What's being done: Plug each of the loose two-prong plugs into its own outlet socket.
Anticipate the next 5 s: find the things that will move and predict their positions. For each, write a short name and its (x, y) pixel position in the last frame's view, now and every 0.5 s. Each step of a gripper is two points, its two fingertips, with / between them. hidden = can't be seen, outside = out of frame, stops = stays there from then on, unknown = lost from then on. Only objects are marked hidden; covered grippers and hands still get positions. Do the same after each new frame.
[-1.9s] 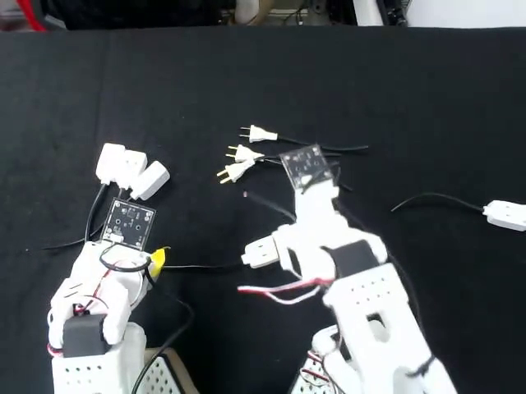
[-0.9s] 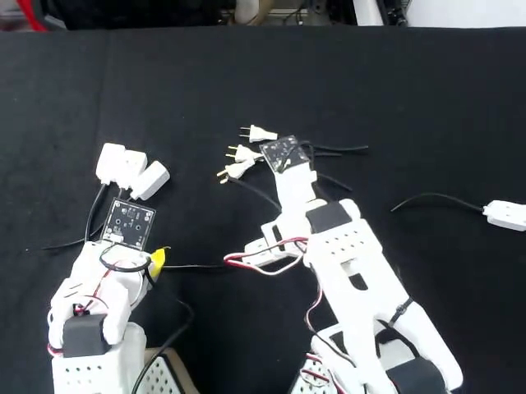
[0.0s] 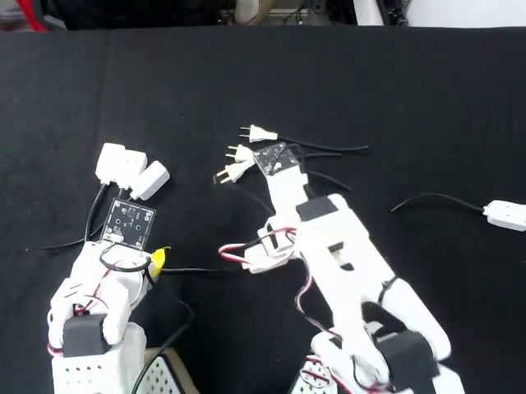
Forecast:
white outlet socket with black cord: (265, 257) (311, 247) (434, 246) (507, 261) (513, 260) (519, 259) (524, 258) stops
white two-prong plug with black cord: (278, 228) (301, 223) hidden hidden hidden hidden hidden hidden hidden hidden hidden
left gripper: (138, 238)/(169, 248) (138, 239)/(169, 250) (138, 239)/(170, 250) (137, 240)/(169, 251) (134, 247)/(166, 258) (131, 254)/(163, 266) (125, 260)/(158, 272) (113, 263)/(147, 271) stops
right gripper: (268, 253)/(283, 247) (316, 243)/(331, 241) (441, 243)/(455, 246) (499, 253)/(512, 259) (430, 224)/(453, 227) (361, 194)/(393, 194) (292, 169)/(330, 169) (237, 162)/(264, 171) (230, 163)/(250, 177) (230, 163)/(245, 177) (232, 164)/(244, 175)

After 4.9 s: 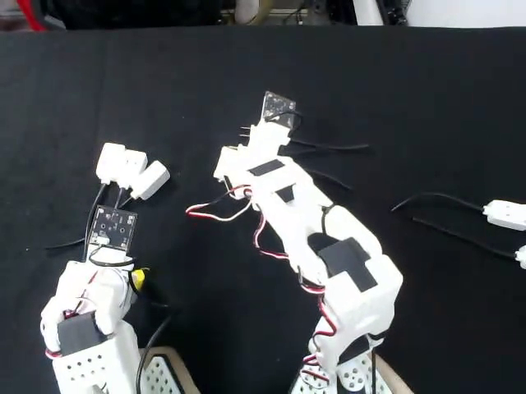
white two-prong plug with black cord: (238, 170) (238, 168) (239, 160) (255, 184) (269, 196) (273, 203) (268, 211) (271, 214) (283, 211) (298, 208) (312, 204)
left gripper: (115, 262)/(149, 269) (115, 262)/(149, 269) (113, 250)/(147, 256) (184, 207)/(217, 224) (238, 200)/(267, 225) (248, 207)/(274, 237) (241, 199)/(267, 225) (234, 199)/(263, 221) (208, 190)/(238, 209) (178, 179)/(207, 195) (147, 168)/(176, 180)
right gripper: (232, 163)/(244, 176) (232, 164)/(244, 174) (233, 164)/(247, 167) (250, 190)/(264, 187) (265, 201)/(280, 196) (269, 207)/(284, 202) (264, 216)/(279, 213) (266, 220)/(280, 216) (278, 218)/(292, 213) (292, 213)/(306, 208) (306, 209)/(320, 204)

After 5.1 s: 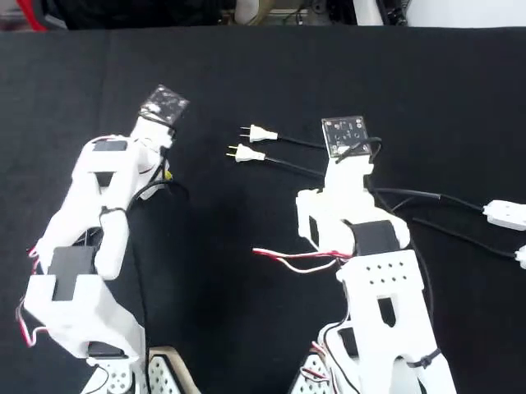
white two-prong plug with black cord: (315, 204) (315, 204) (367, 205) (399, 205) (399, 205) (399, 205) (351, 217) (313, 234) (291, 245) stops
white outlet socket with black cord: (150, 181) (159, 195) (228, 236) (270, 261) stops
left gripper: (141, 166)/(170, 177) (151, 182)/(174, 197) (228, 222)/(245, 248) (270, 240)/(285, 271) (260, 223)/(277, 252) (235, 200)/(257, 226) (167, 213)/(194, 232) (141, 243)/(170, 258) (133, 263)/(162, 275) stops
right gripper: (309, 209)/(323, 203) (309, 209)/(323, 203) (361, 209)/(375, 204) (392, 209)/(407, 205) (392, 209)/(407, 205) (392, 209)/(407, 205) (344, 222)/(359, 216) (307, 238)/(321, 232) (286, 249)/(299, 241) stops

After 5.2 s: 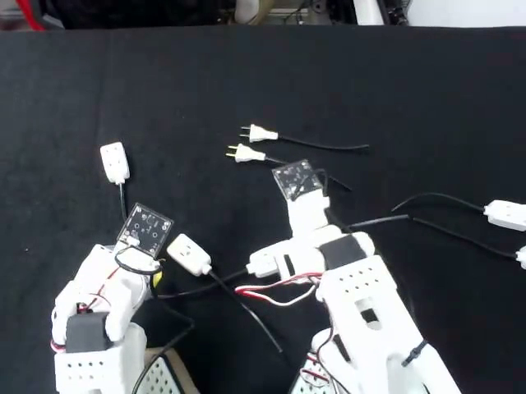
white two-prong plug with black cord: (289, 245) (288, 245) (288, 248) (286, 245) (286, 249) (281, 252) (278, 254) (313, 249) (346, 245) (352, 244) (352, 244)
white outlet socket with black cord: (270, 260) (270, 260) (270, 260) (268, 262) (270, 264) (267, 266) (265, 268) (303, 258) (332, 256) (337, 256) (337, 256)
white outlet socket with black cord: (189, 254) (189, 254) (189, 254) (189, 254) (189, 254) (189, 255) (189, 256) (234, 276) (253, 275) stops
right gripper: (284, 250)/(298, 242) (284, 250)/(297, 242) (284, 252)/(297, 245) (281, 250)/(294, 242) (281, 253)/(294, 245) (275, 256)/(289, 248) (272, 258)/(285, 250) (309, 253)/(323, 247) (394, 251)/(408, 250) (422, 257)/(441, 253) (412, 261)/(439, 249)

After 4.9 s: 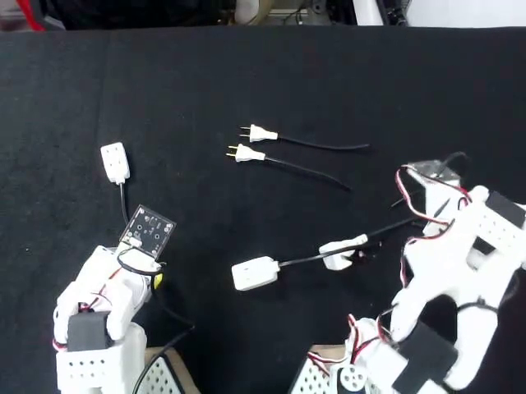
white two-prong plug with black cord: (352, 244) (352, 244) (352, 244) (351, 244) (347, 243) (361, 237) (386, 228) hidden hidden hidden hidden
white outlet socket with black cord: (337, 256) (336, 255) (335, 254) (333, 254) (329, 252) (344, 244) (404, 235) (472, 232) (501, 226) (488, 220) (485, 220)
left gripper: (133, 264)/(162, 277) (133, 264)/(162, 277) (133, 264)/(162, 278) (133, 264)/(163, 278) (133, 264)/(163, 278) (133, 265)/(163, 279) (134, 265)/(163, 280) (134, 265)/(163, 280) (134, 265)/(163, 280) (160, 245)/(188, 263) (229, 266)/(247, 296)
right gripper: (421, 259)/(448, 249) (378, 268)/(402, 248) (340, 274)/(362, 247) (327, 269)/(347, 244) (324, 262)/(339, 244) (340, 253)/(354, 236) (398, 243)/(414, 228) (466, 240)/(483, 226) (495, 233)/(514, 221) (479, 223)/(511, 210) (453, 208)/(493, 199)

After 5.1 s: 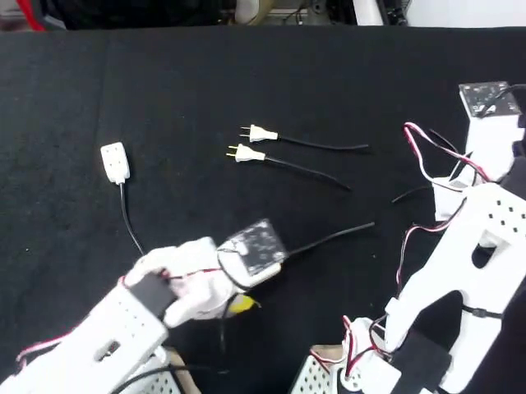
white outlet socket with black cord: (259, 269) (254, 270) (249, 270) (246, 269) (245, 267) (238, 258) (213, 243) (169, 234) (162, 235) stops
left gripper: (244, 273)/(260, 305) (242, 263)/(253, 294) (239, 254)/(246, 283) (241, 254)/(246, 282) (245, 256)/(249, 291) (238, 247)/(242, 282) (212, 231)/(216, 263) (167, 222)/(167, 255) (163, 216)/(165, 258) (153, 200)/(172, 242) (148, 179)/(196, 193)
right gripper: (448, 205)/(489, 197) (455, 210)/(495, 201) (463, 214)/(501, 205) (465, 217)/(502, 208) (460, 231)/(496, 224) (454, 242)/(489, 238) (450, 245)/(485, 240) (450, 245)/(485, 240) (450, 245)/(485, 240) (449, 245)/(483, 241) (442, 245)/(477, 241)

